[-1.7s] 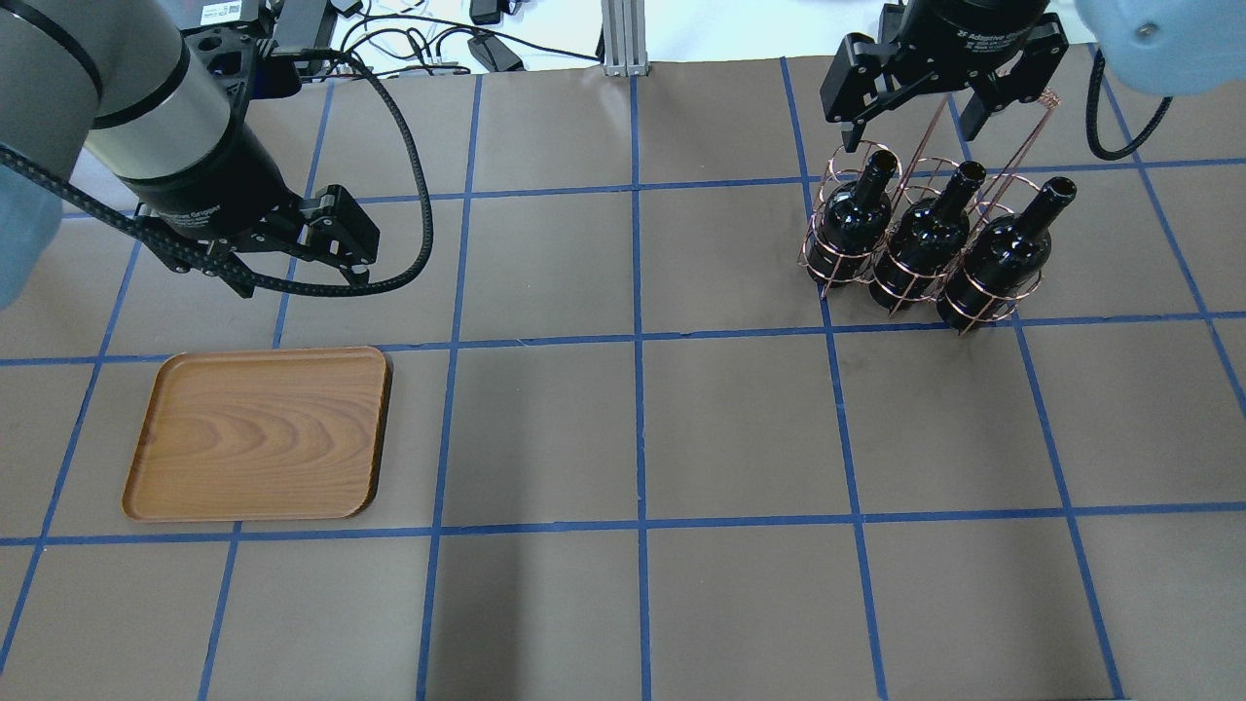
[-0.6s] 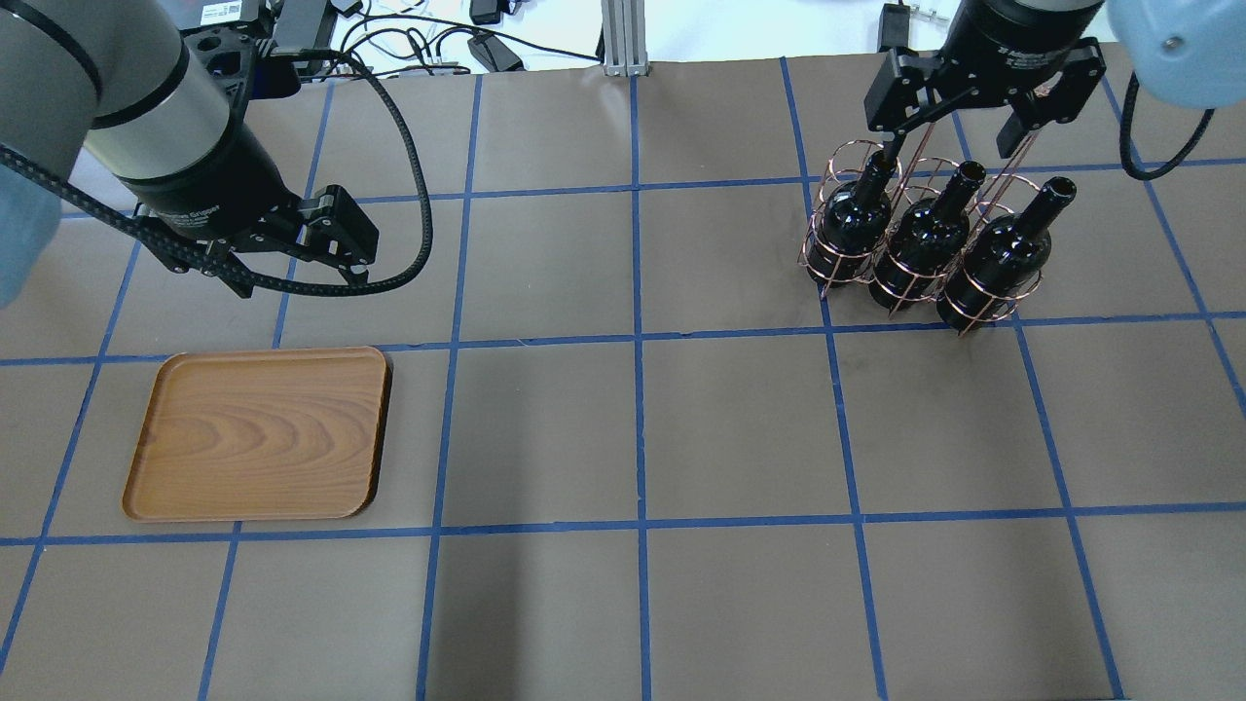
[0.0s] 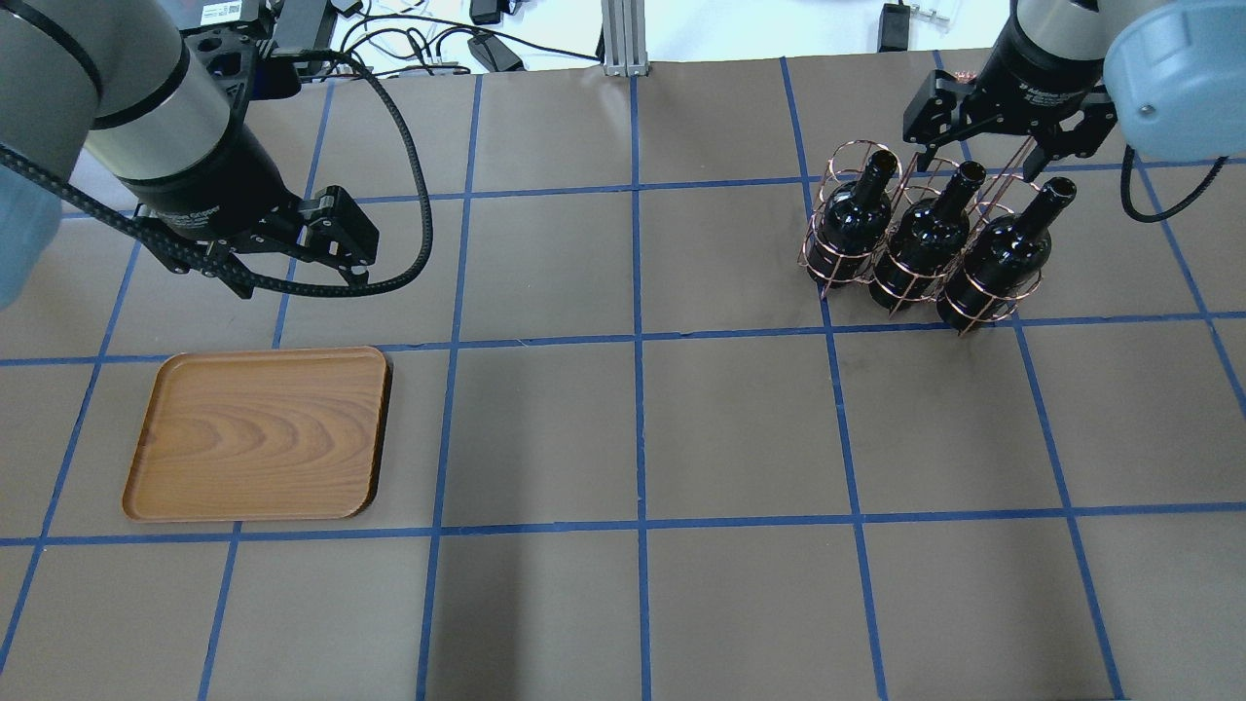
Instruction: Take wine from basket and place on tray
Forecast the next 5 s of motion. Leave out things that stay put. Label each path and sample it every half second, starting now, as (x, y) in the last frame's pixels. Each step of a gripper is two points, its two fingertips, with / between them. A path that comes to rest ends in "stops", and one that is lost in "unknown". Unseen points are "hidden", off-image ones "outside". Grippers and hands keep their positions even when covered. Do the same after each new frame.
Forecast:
dark wine bottle: (927, 240) (927, 240) (927, 240) (927, 240) (927, 240) (927, 240) (929, 236) (955, 198) (891, 225) (722, 282) (557, 341)
robot's left gripper: (256, 288)/(359, 283) (256, 288)/(360, 284) (256, 288)/(360, 284) (256, 288)/(360, 284) (244, 288)/(349, 285) (241, 288)/(347, 286) (243, 280)/(348, 278) (235, 268)/(339, 265) (232, 267)/(336, 263) (218, 261)/(323, 256) (191, 254)/(296, 244)
robot's right gripper: (927, 161)/(1025, 171) (933, 171)/(1025, 182) (925, 170)/(1006, 180) (921, 178)/(990, 187) (926, 184)/(982, 190) (929, 194)/(975, 198) (938, 194)/(968, 195) (970, 141)/(1005, 142) (917, 153)/(956, 156) (664, 238)/(698, 246) (538, 295)/(567, 305)

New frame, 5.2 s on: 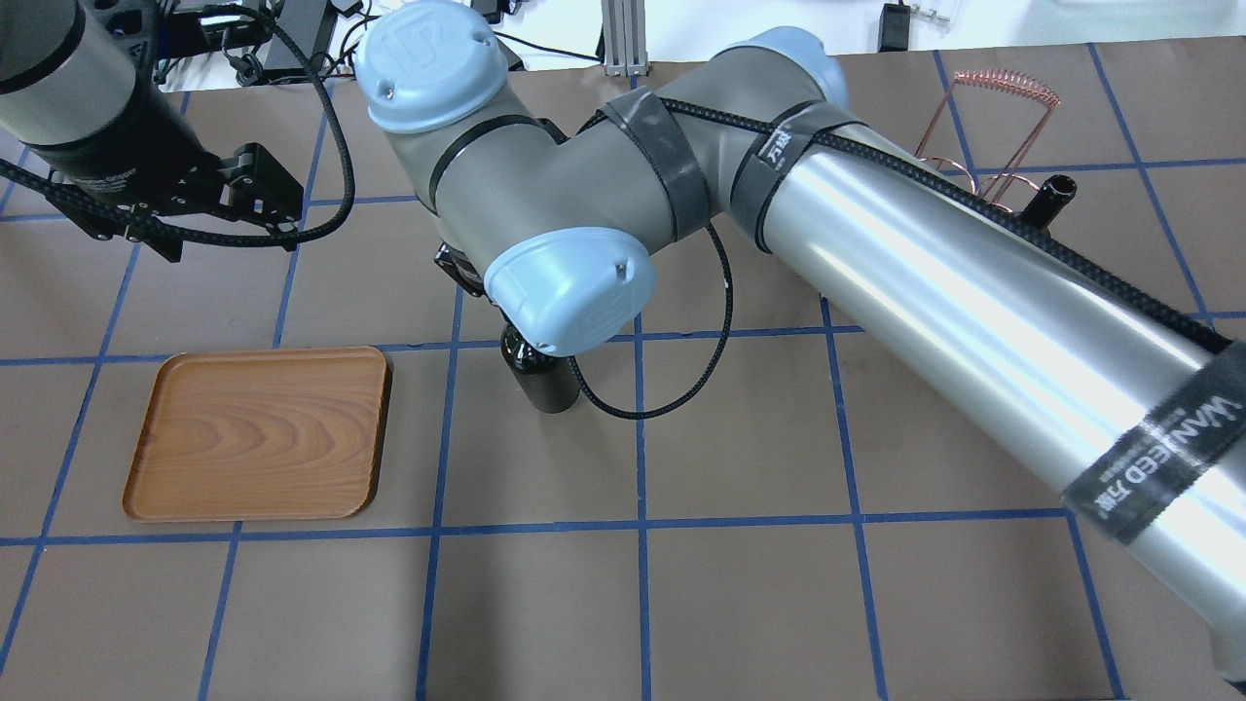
robot's left gripper: (185, 251)/(290, 241) (185, 257)/(290, 246) (193, 280)/(298, 269) (271, 275)/(374, 270) (365, 271)/(463, 276) (453, 273)/(541, 279) (475, 304)/(556, 310) (486, 310)/(549, 316) (491, 311)/(546, 316) (519, 321)/(520, 321) (515, 319)/(527, 320)
robot's right gripper: (522, 312)/(550, 322) (505, 320)/(552, 338) (585, 218)/(676, 235) (776, 172)/(878, 172) (847, 150)/(953, 153) stops

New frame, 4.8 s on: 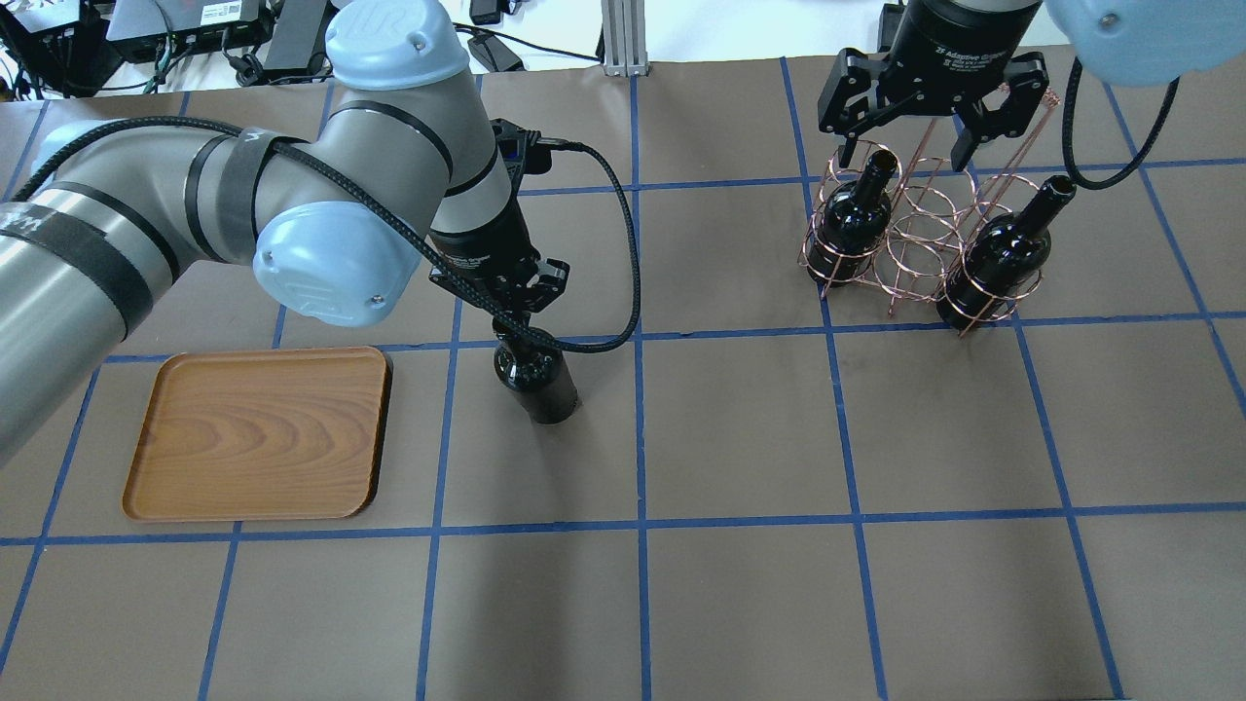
dark wine bottle: (533, 366) (535, 365) (537, 364) (537, 364) (535, 364) (516, 355) (428, 319) (323, 340) (217, 361) (205, 376) (210, 391)
robot's left gripper: (520, 321)/(521, 321) (501, 315)/(540, 318) (478, 308)/(556, 315) (489, 318)/(549, 323) (499, 329)/(535, 333) (495, 325)/(525, 327) (383, 277)/(414, 280) (219, 277)/(250, 281) (132, 315)/(162, 318) (142, 329)/(170, 332) (145, 334)/(176, 337)

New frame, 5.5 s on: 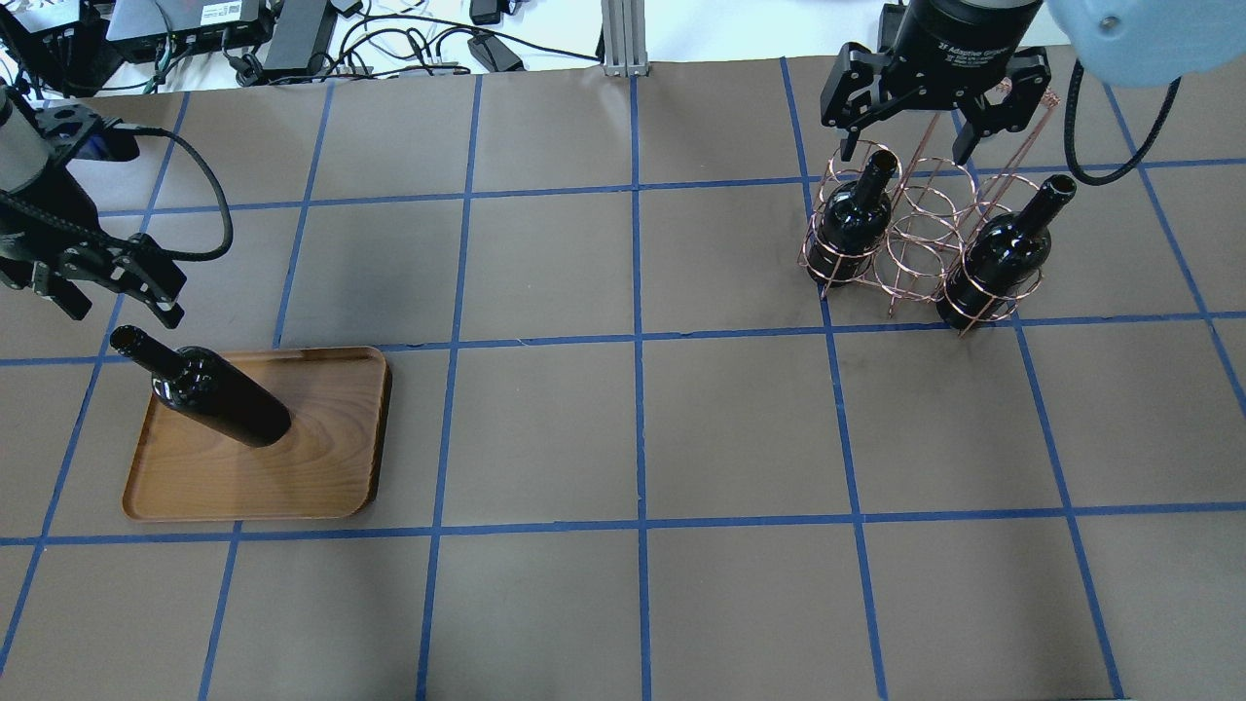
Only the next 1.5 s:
robot's left gripper: (97, 315)/(173, 322) (86, 254)/(187, 262) (201, 243)/(305, 246) (230, 248)/(335, 251)

